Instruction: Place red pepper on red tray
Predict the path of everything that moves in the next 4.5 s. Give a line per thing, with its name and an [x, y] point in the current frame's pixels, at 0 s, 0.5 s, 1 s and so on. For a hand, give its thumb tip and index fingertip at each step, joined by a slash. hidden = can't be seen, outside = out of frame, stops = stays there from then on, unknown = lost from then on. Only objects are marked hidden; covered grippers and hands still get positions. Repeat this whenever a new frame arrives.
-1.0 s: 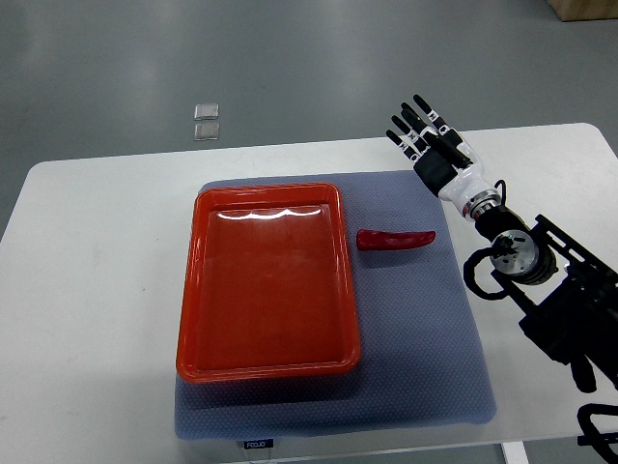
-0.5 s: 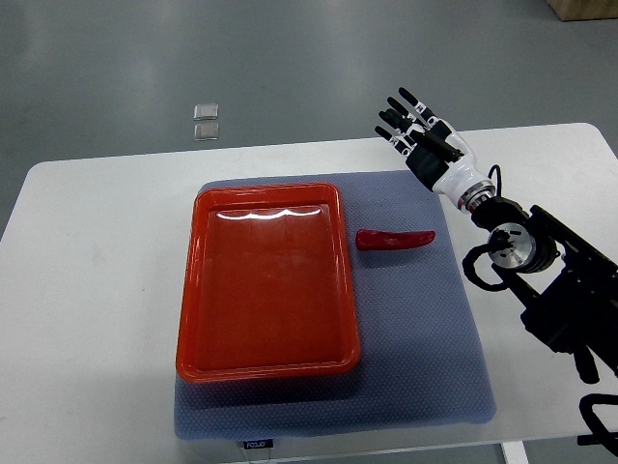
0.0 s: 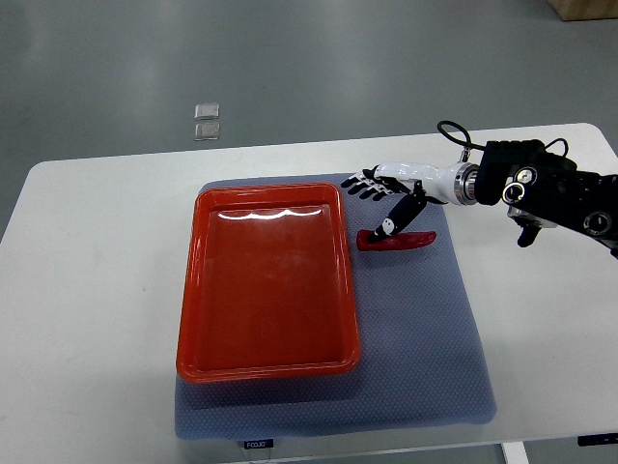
red pepper: [395, 240] [395, 240] [395, 240] [395, 240] [387, 239] [340, 237] [294, 235] [280, 244] [292, 256] [295, 261]
black and white robot hand: [371, 239]/[342, 185] [384, 247]/[355, 196] [393, 255]/[365, 208] [391, 255]/[366, 221] [380, 252]/[364, 232] [334, 250]/[318, 230] [289, 248]/[271, 227] [275, 255]/[258, 236] [282, 266]/[256, 239] [234, 197]/[219, 135]

